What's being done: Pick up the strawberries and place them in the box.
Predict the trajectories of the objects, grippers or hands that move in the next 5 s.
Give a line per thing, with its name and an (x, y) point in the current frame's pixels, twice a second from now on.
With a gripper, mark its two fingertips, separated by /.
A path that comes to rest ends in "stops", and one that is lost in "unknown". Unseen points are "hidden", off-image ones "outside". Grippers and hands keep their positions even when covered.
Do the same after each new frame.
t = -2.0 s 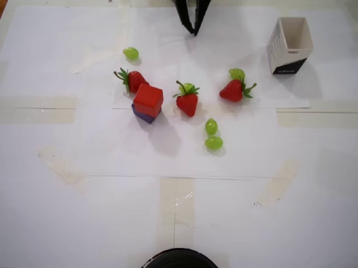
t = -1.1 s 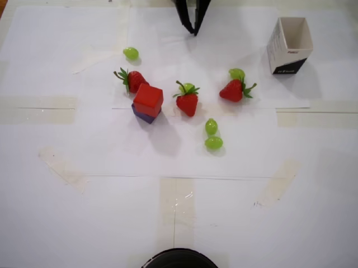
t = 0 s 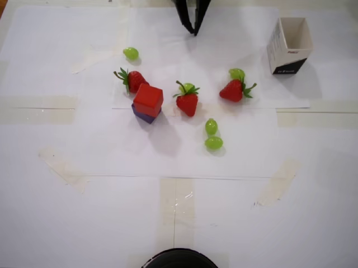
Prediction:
red strawberry: (235, 90) (235, 90) (235, 90) (235, 90) (235, 90) (235, 90) (235, 90) (236, 91) (237, 89) (238, 84) (287, 33)
black robot gripper: (192, 32)/(195, 35) (187, 31)/(190, 33) (187, 4)/(190, 7) (219, 30)/(223, 31) (229, 56)/(241, 51) (226, 82)/(250, 69) (220, 97)/(248, 81) (220, 101)/(246, 88) (224, 98)/(246, 87) (224, 93)/(246, 82) (269, 47)/(293, 32)

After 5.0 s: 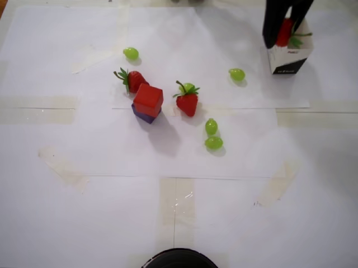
red strawberry: (287, 33) (308, 13) (305, 21) (298, 37) stops
red strawberry: (133, 82) (133, 82) (133, 82) (133, 82) (133, 82) (133, 82) (133, 82) (134, 81) (138, 79) hidden (155, 52)
black robot gripper: (269, 47)/(293, 32) (294, 26)/(314, 15) (289, 33)/(313, 22) (282, 36)/(313, 23) (230, 35)/(264, 20) (137, 52)/(175, 45) (121, 71)/(155, 65) (121, 84)/(154, 77) (123, 87)/(153, 80) (133, 82)/(157, 77) (143, 63)/(166, 58)

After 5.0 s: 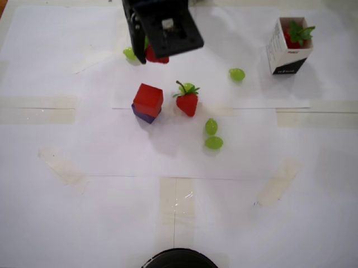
red strawberry: (155, 52) (238, 7) (248, 47) (251, 46) (249, 47) (250, 47) (252, 46) (251, 42) (250, 22) (292, 2) (295, 11)
black robot gripper: (143, 63)/(166, 58) (228, 15)/(253, 6) (285, 23)/(305, 11) (236, 15)/(261, 3) (232, 48)/(260, 32) (233, 56)/(261, 41) (238, 60)/(263, 47) (240, 55)/(259, 43) (237, 34)/(258, 23) (275, 6)/(297, 2) (283, 18)/(302, 12)

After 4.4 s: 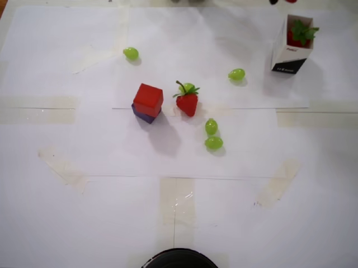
red strawberry: (291, 0) (295, 9) (298, 19) (302, 28) (307, 30) (313, 31) (314, 33) (311, 35) (309, 37) stops
white and black cardboard box: (293, 45) (292, 44) (292, 44) (291, 43) (296, 43) (301, 43) stops
black robot gripper: (273, 4)/(296, 0) (281, 15)/(301, 10) (289, 27)/(306, 19) (297, 38)/(310, 29) (298, 32)/(313, 22) (300, 26)/(315, 14) (297, 18)/(309, 9) (290, 10)/(299, 4) (284, 1)/(289, 0) (254, 30)/(258, 30) (223, 58)/(228, 59)

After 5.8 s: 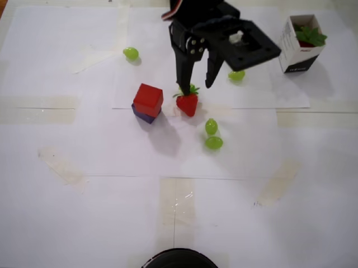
red strawberry: (187, 102) (187, 102) (193, 99) (196, 92) (214, 58) (239, 15) hidden hidden hidden hidden hidden
green grape: (187, 89) (187, 89) (187, 88) (184, 85) (175, 76) (165, 64) stops
black robot gripper: (186, 95)/(208, 87) (173, 104)/(205, 94) (180, 107)/(206, 99) (184, 102)/(207, 94) (200, 69)/(224, 59) (223, 27)/(249, 15) (268, 9)/(296, 0) (226, 5)/(247, 0) (198, 1)/(205, 1) (192, 12)/(196, 14) (190, 26)/(194, 29)

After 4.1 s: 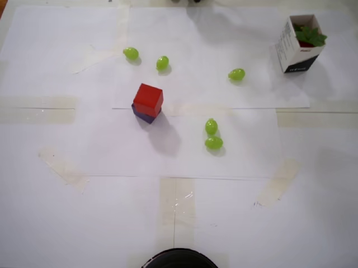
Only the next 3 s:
black robot gripper: (194, 0)/(197, 2) (192, 15)/(195, 17) (190, 29)/(193, 32) (188, 40)/(191, 43) (185, 37)/(189, 40) (183, 35)/(186, 37) (182, 32)/(185, 35)

